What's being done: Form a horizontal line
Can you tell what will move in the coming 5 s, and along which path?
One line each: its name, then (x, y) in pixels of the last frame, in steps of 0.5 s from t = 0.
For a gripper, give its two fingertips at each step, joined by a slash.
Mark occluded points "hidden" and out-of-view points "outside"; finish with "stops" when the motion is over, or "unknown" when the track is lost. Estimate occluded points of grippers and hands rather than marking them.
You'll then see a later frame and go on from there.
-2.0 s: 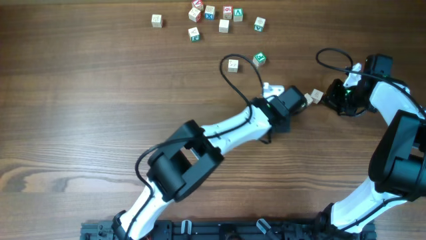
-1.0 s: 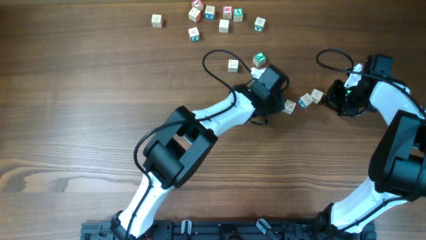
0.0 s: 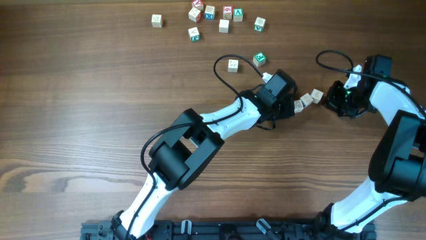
left gripper: (292, 107)/(294, 109) (292, 107)/(293, 109) (291, 107)/(292, 109) (289, 109)/(290, 111) (287, 111)/(288, 113) (286, 109)/(287, 111) (284, 107)/(285, 109) stops
right gripper: (323, 101)/(324, 104) (321, 109)/(322, 112) (319, 117)/(320, 119) (324, 121)/(326, 123) (327, 124)/(329, 126) (321, 128)/(323, 131) (318, 132)/(320, 135) (318, 134)/(319, 136) (317, 134)/(319, 136) (318, 133)/(319, 135) (320, 125)/(321, 128)

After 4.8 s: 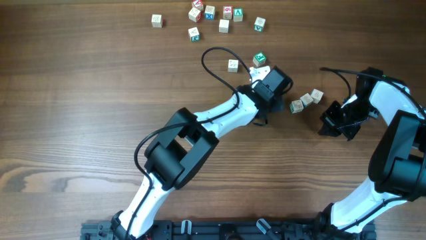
left gripper: (281, 105)/(282, 107) (285, 105)/(286, 107) (278, 103)/(279, 105) (272, 101)/(273, 103) stops
right gripper: (318, 132)/(319, 135) (322, 115)/(324, 117) (329, 90)/(330, 93) (333, 73)/(334, 76) (325, 87)/(327, 90) (321, 96)/(323, 98) (320, 92)/(322, 95) (321, 94)/(323, 96) (319, 93)/(321, 96) (314, 83)/(316, 86) (322, 89)/(324, 92)

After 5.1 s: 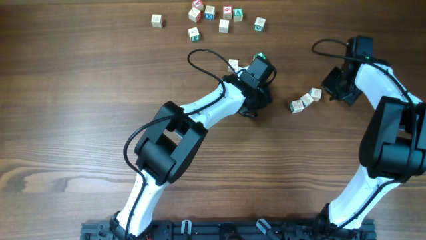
right gripper: (324, 91)/(326, 94) (319, 87)/(321, 90) (317, 78)/(318, 81) (314, 73)/(315, 75) (310, 80)/(312, 83) (314, 80)/(315, 82) (317, 79)/(319, 82) (325, 93)/(327, 96) (324, 92)/(325, 95) (322, 91)/(324, 93) (319, 95)/(320, 97)

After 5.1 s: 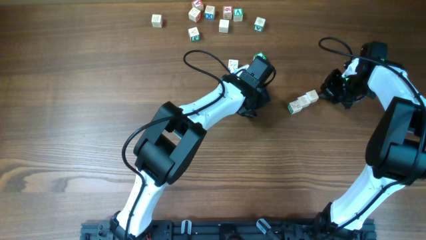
left gripper: (268, 100)/(269, 102) (267, 100)/(268, 102) (269, 104)/(270, 107) (278, 112)/(278, 114) (284, 108)/(284, 111) (286, 107)/(287, 110) (285, 105)/(286, 108) (285, 103)/(286, 106) (286, 103)/(286, 106) (287, 103)/(288, 106) (289, 104)/(290, 107)

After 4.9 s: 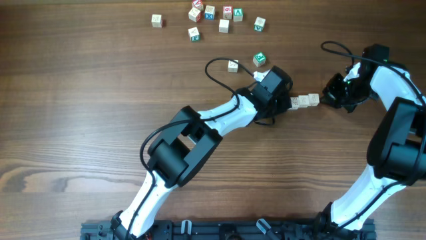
left gripper: (289, 104)/(290, 107) (289, 104)/(290, 107) (238, 85)/(238, 87) (240, 91)/(240, 93) (220, 94)/(219, 97) (209, 95)/(204, 101) (214, 92)/(201, 105) (218, 89)/(197, 110) stops
right gripper: (320, 99)/(322, 102) (329, 103)/(331, 105) (335, 79)/(336, 82) (311, 44)/(311, 47) (308, 48)/(308, 51) (305, 56)/(306, 59) (304, 70)/(306, 72) (303, 84)/(306, 85) (303, 85)/(305, 86) (302, 83)/(305, 83) (303, 91)/(305, 91)

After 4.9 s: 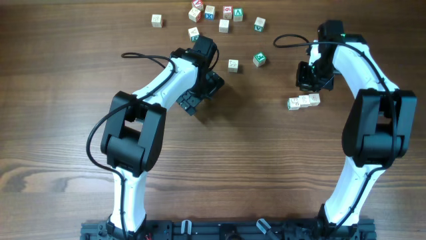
right gripper: (303, 90)/(306, 91) (302, 93)/(305, 93) (302, 95)/(305, 95) (304, 89)/(306, 90) (308, 85)/(310, 86) (309, 90)/(312, 90) (311, 92)/(313, 93) (311, 93)/(313, 94) (309, 92)/(312, 93) (305, 88)/(307, 89) (303, 90)/(306, 91)

